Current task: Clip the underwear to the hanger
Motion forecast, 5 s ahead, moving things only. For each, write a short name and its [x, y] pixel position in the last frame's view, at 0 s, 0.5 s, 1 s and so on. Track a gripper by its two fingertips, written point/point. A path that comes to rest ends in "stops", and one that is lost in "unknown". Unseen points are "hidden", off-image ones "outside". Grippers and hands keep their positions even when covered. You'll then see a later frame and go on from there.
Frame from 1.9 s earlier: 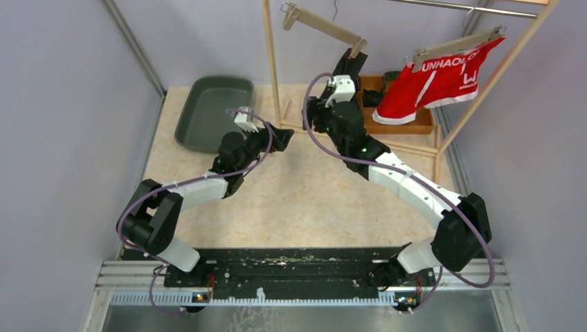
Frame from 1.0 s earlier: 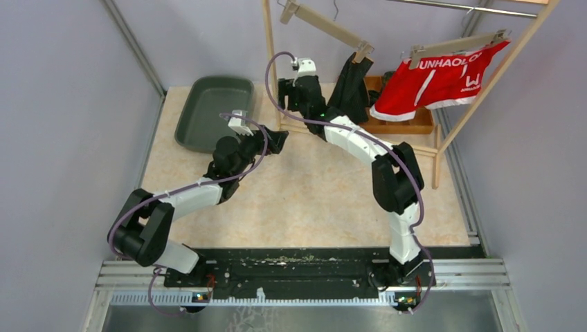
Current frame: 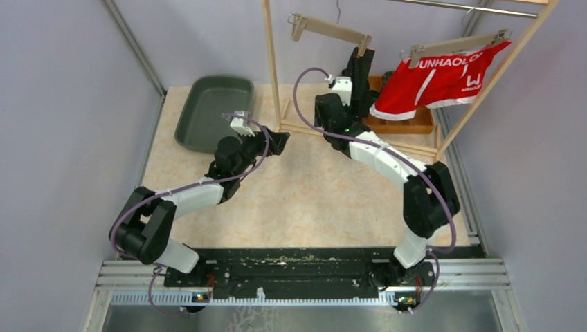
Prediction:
black underwear: [355, 84] [330, 87] [331, 89] [333, 90] [334, 92] [335, 90] [335, 89] [332, 90] stops
beige clip hanger: [331, 30] [324, 28] [328, 29] [333, 30] [337, 31] [342, 31] [347, 31] [350, 31] [351, 31] [351, 32] [347, 32]
robot's left gripper: [271, 133]/[289, 134] [288, 127]/[304, 131] [293, 126]/[308, 131] [294, 126]/[308, 130] [293, 125]/[308, 130] [293, 125]/[308, 130] [293, 122]/[308, 127] [289, 123]/[305, 127] [286, 121]/[300, 124] [292, 130]/[299, 132] [293, 129]/[299, 130]
robot's right gripper: [324, 115]/[346, 116] [337, 113]/[361, 115] [335, 111]/[359, 114] [333, 109]/[356, 112] [333, 109]/[356, 111] [333, 112]/[356, 114] [323, 119]/[345, 121] [324, 112]/[346, 115] [325, 112]/[347, 115] [321, 107]/[343, 110] [314, 89]/[332, 91]

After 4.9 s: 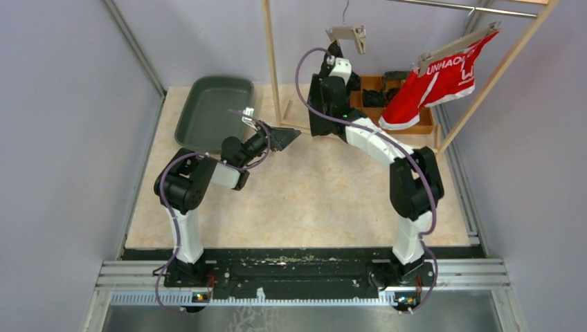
black underwear: [329, 90] [336, 89] [354, 93] [360, 96] [365, 108] [376, 116] [382, 118] [382, 121] [380, 123] stops
beige clip hanger: [347, 32] [352, 31] [359, 31] [352, 32] [349, 32] [351, 34] stops
robot's left gripper: [294, 129]/[299, 131] [292, 129]/[298, 131] [297, 131]/[301, 131] [304, 124]/[310, 129] [313, 119]/[319, 127] [324, 122]/[330, 130] [340, 126]/[344, 133] [350, 129]/[353, 133] [357, 129]/[357, 132] [364, 138]/[362, 139] [364, 137]/[362, 136]
robot's right gripper: [314, 92]/[334, 94] [331, 100]/[331, 100] [349, 100]/[349, 100] [344, 103]/[344, 103] [346, 116]/[346, 116] [364, 124]/[365, 124] [371, 128]/[371, 128] [373, 131]/[374, 131] [369, 133]/[369, 133] stops

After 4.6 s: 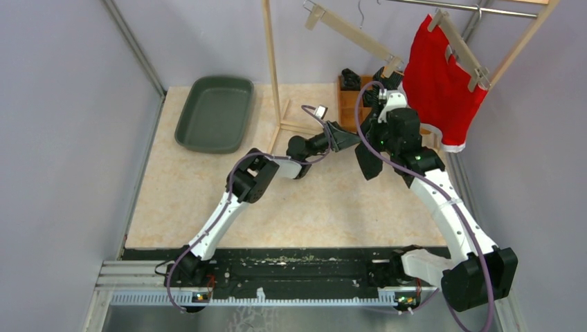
robot's left gripper: [365, 138]/[362, 139] [364, 136]/[362, 136] [365, 134]/[363, 134] [365, 132]/[362, 130] [364, 132]/[361, 129] [363, 130]/[360, 126] [362, 129]/[358, 125] [362, 128]/[358, 124] [363, 126]/[358, 122] [365, 124]/[360, 121] [366, 125]/[363, 123]

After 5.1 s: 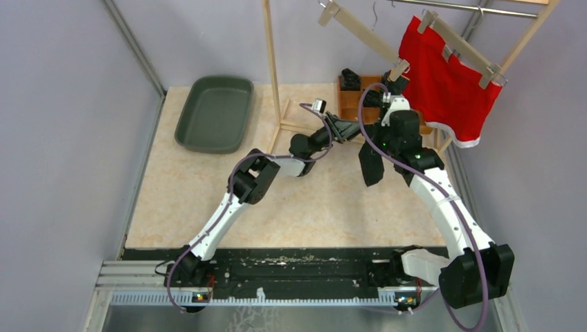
black underwear: [381, 131] [381, 130] [376, 122] [372, 115] [366, 107] [358, 102] [354, 99] [354, 103] [350, 105] stops
beige clip hanger: [366, 35] [367, 36] [367, 35] [367, 35] [369, 35] [381, 36] [388, 37] [387, 38] stops
robot's left gripper: [366, 126]/[364, 124] [368, 132]/[366, 131] [362, 138]/[362, 138] [345, 122]/[345, 122] [347, 109]/[347, 109] [344, 93]/[344, 93] [355, 109]/[355, 109] [347, 110]/[347, 110] [345, 111]/[345, 111] [344, 112]/[344, 112] [339, 113]/[339, 113]
robot's right gripper: [373, 140]/[373, 140] [373, 139]/[373, 139] [373, 139]/[374, 139] [369, 137]/[385, 137] [378, 124]/[397, 124] [382, 90]/[400, 90] [399, 49]/[423, 51] [399, 35]/[426, 36] [395, 31]/[423, 31] [401, 38]/[429, 38] [407, 35]/[436, 36]

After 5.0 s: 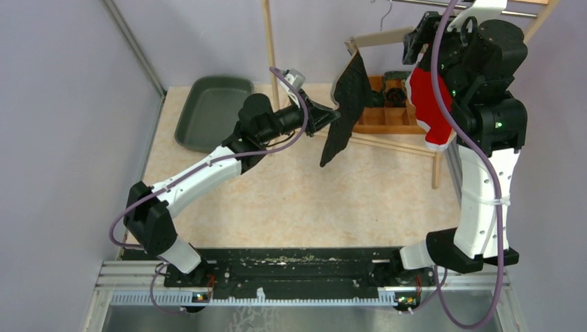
black underwear: [348, 104] [348, 105] [347, 105] [346, 104] [349, 102] [359, 103] [360, 103] [359, 101] stops
beige clip hanger: [382, 39] [382, 39] [382, 38] [381, 38] [373, 39] [368, 40] [363, 42] stops
robot's left gripper: [339, 113]/[339, 113] [338, 115]/[338, 115] [336, 115]/[336, 115] [336, 115]/[336, 115] [352, 103]/[352, 103] [385, 105]/[385, 105] [388, 100]/[388, 100] stops
robot's right gripper: [406, 35]/[435, 35] [400, 32]/[428, 32] [407, 24]/[425, 24] [409, 25]/[412, 25] [401, 33]/[404, 33] [392, 37]/[395, 37] [385, 42]/[389, 41] [381, 48]/[384, 47] [380, 52]/[383, 52] [378, 57]/[382, 57] [376, 60]/[379, 60]

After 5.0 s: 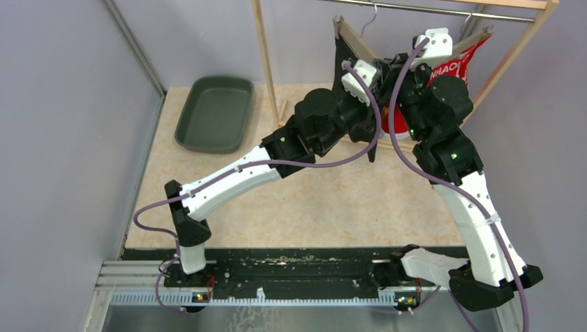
black underwear: [357, 98] [358, 98] [357, 98] [354, 96] [350, 94] [347, 92] [346, 92] [355, 100] [365, 108] [367, 105] [369, 101]
beige clip hanger: [360, 46] [361, 46] [360, 46] [357, 46] [354, 46] [352, 45] [352, 45] [362, 44] [372, 44] stops
robot's left gripper: [388, 96]/[388, 96] [389, 97]/[389, 97] [389, 97]/[389, 97] [386, 94]/[386, 94] [384, 93]/[384, 93] [380, 93]/[380, 93] [377, 93]/[377, 93] [376, 92]/[376, 92] [375, 90]/[375, 90] [370, 95]/[370, 95] [362, 94]/[367, 97]
robot's right gripper: [376, 60]/[379, 60] [377, 62]/[380, 62] [377, 62]/[380, 62] [373, 61]/[376, 61] [371, 60]/[374, 60] [370, 61]/[373, 60] [366, 60]/[369, 60] [363, 60]/[367, 60] [358, 58]/[377, 56] [356, 63]/[380, 61] [356, 68]/[383, 66]

